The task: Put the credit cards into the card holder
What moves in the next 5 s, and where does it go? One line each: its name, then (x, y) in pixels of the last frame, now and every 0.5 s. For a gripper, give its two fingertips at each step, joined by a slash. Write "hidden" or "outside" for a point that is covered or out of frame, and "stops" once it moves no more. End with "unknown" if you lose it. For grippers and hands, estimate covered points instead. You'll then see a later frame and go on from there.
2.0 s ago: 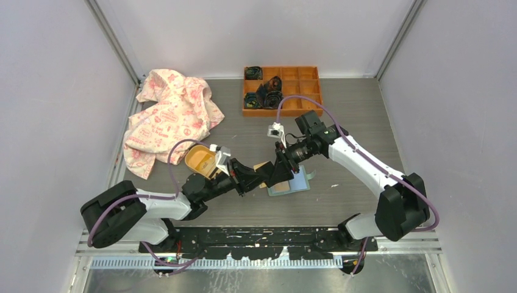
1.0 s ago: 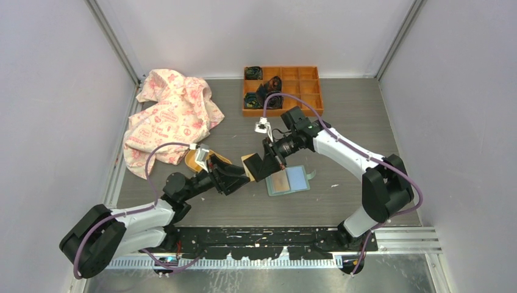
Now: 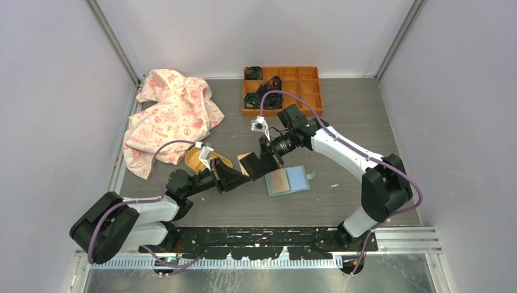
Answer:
black credit card: (251, 165) (254, 165) (256, 165) (256, 167) (256, 167) (255, 168) (255, 168) (246, 165) (235, 163) (228, 161) (221, 156)
orange credit card: (246, 165) (250, 165) (253, 165) (253, 166) (253, 167) (252, 167) (252, 166) (243, 164) (232, 161) (220, 168) (214, 169)
robot's left gripper: (249, 175)/(249, 176) (243, 175)/(243, 176) (238, 171)/(240, 175) (245, 174)/(248, 179) (250, 174)/(250, 174) (249, 173)/(249, 173) (249, 172)/(249, 172) (238, 171)/(238, 171) (223, 169)/(227, 170) (200, 158)/(211, 163) (194, 144)/(209, 156)
robot's right gripper: (255, 175)/(255, 175) (253, 176)/(253, 176) (259, 175)/(259, 174) (259, 177)/(259, 177) (259, 178)/(259, 178) (259, 177)/(259, 177) (258, 177)/(258, 177) (248, 174)/(248, 174) (237, 172)/(237, 172) (237, 170)/(237, 170) (224, 158)/(224, 158)

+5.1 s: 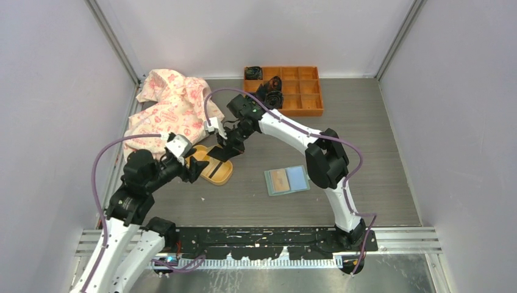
black credit card: (218, 154) (217, 153) (216, 156) (216, 157) (216, 158) (215, 159) (214, 159) (214, 163) (215, 166) (216, 168) hidden
orange credit card: (212, 168) (212, 168) (210, 168) (210, 168) (209, 168) (209, 168) (209, 168) (208, 165) (206, 152) (219, 156) (254, 179)
robot's left gripper: (197, 150)/(209, 160) (199, 146)/(208, 156) (204, 146)/(207, 154) (206, 150)/(207, 155) (206, 151)/(208, 157) (207, 154)/(207, 155) (207, 153)/(207, 153) (206, 156)/(206, 157) (200, 147)/(200, 147) (202, 145)/(202, 145) (246, 174)/(247, 174)
robot's right gripper: (224, 159)/(224, 158) (223, 159)/(223, 158) (221, 161)/(221, 161) (221, 162)/(221, 162) (221, 164)/(221, 163) (220, 164)/(220, 163) (220, 163)/(220, 162) (220, 167)/(220, 162) (221, 170)/(222, 156) (239, 158)/(239, 142) (280, 180)/(281, 158)

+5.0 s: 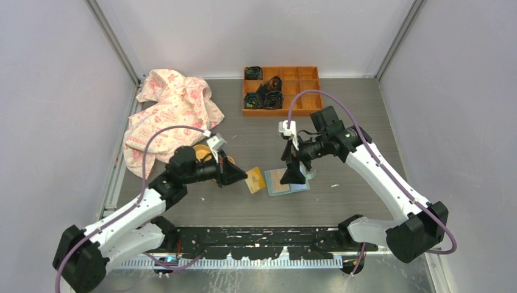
orange credit card: (254, 180) (275, 184) (285, 183) (283, 173) (281, 171) (280, 172) (282, 176) (291, 170) (297, 173) (294, 175) (292, 176)
robot's left gripper: (247, 174)/(248, 175) (268, 178)/(269, 179) (275, 174)/(277, 176) (276, 184)/(280, 195) (281, 177)/(285, 184) (282, 183)/(282, 183) (282, 185)/(283, 186) (264, 183)/(275, 191) (257, 177)/(273, 184) (258, 184)/(272, 188) (256, 185)/(270, 188)
robot's right gripper: (281, 181)/(281, 159) (283, 188)/(285, 172) (278, 184)/(278, 184) (277, 173)/(277, 173) (276, 173)/(276, 172) (283, 170)/(284, 164) (283, 167)/(283, 167) (293, 161)/(293, 161) (300, 163)/(300, 163) (298, 165)/(298, 165) (295, 166)/(295, 166)

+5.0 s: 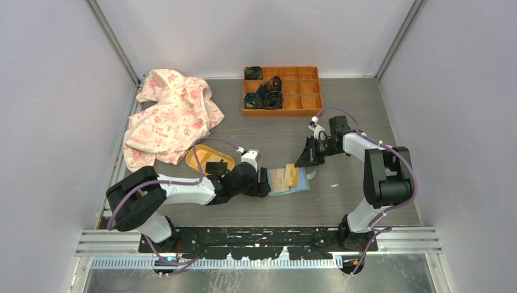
orange credit card: (292, 176) (290, 178) (292, 180) (292, 181) (289, 181) (288, 180) (285, 180) (283, 182) (282, 183) stops
robot's left gripper: (256, 185)/(270, 188) (258, 180)/(272, 183) (260, 183)/(272, 185) (265, 181)/(271, 182) (262, 179)/(267, 180) (262, 176)/(267, 176) (266, 181)/(272, 182) (268, 182)/(272, 183) (267, 180)/(271, 180) (268, 180)/(271, 181) (265, 174)/(273, 176)
robot's right gripper: (295, 166)/(295, 166) (294, 169)/(294, 169) (297, 171)/(297, 171) (296, 172)/(297, 172) (294, 173)/(294, 173) (292, 172)/(292, 172) (290, 170)/(291, 170) (287, 172)/(287, 172) (288, 174)/(288, 174) (286, 175)/(286, 175) (284, 172)/(284, 172)

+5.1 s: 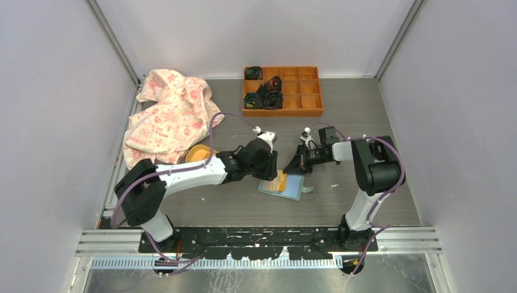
robot's left gripper: (269, 172)/(277, 174) (279, 174)/(291, 182) (280, 177)/(290, 184) (270, 174)/(286, 185) (266, 175)/(279, 185) (265, 176)/(277, 185) (258, 171)/(269, 177) (251, 170)/(255, 171) (256, 173)/(259, 174) (258, 175)/(261, 176) (256, 171)/(260, 172)
robot's right gripper: (284, 172)/(284, 172) (284, 172)/(284, 172) (284, 172)/(284, 172) (284, 172)/(284, 173) (283, 173)/(285, 174) (285, 170)/(289, 173) (294, 168)/(294, 167) (279, 187)/(279, 187) (278, 183)/(278, 183) (278, 176)/(278, 176) (286, 173)/(286, 171)

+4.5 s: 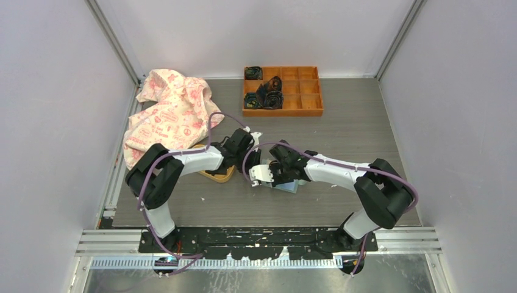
robot's left gripper: (258, 175)/(261, 176) (256, 171)/(260, 172) (258, 173)/(262, 174) (261, 173)/(264, 174) (253, 150)/(264, 153) (252, 117)/(268, 119) (247, 126)/(265, 125) (221, 133)/(242, 136) (198, 145)/(216, 149) (202, 153)/(217, 159) (210, 158)/(223, 167)
robot's right gripper: (278, 176)/(278, 176) (286, 173)/(286, 172) (283, 179)/(283, 178) (281, 176)/(281, 174) (296, 160)/(301, 146) (309, 148)/(324, 135) (312, 147)/(327, 136) (308, 149)/(321, 140) (297, 159)/(307, 147) (294, 163)/(304, 150) (293, 165)/(303, 152)

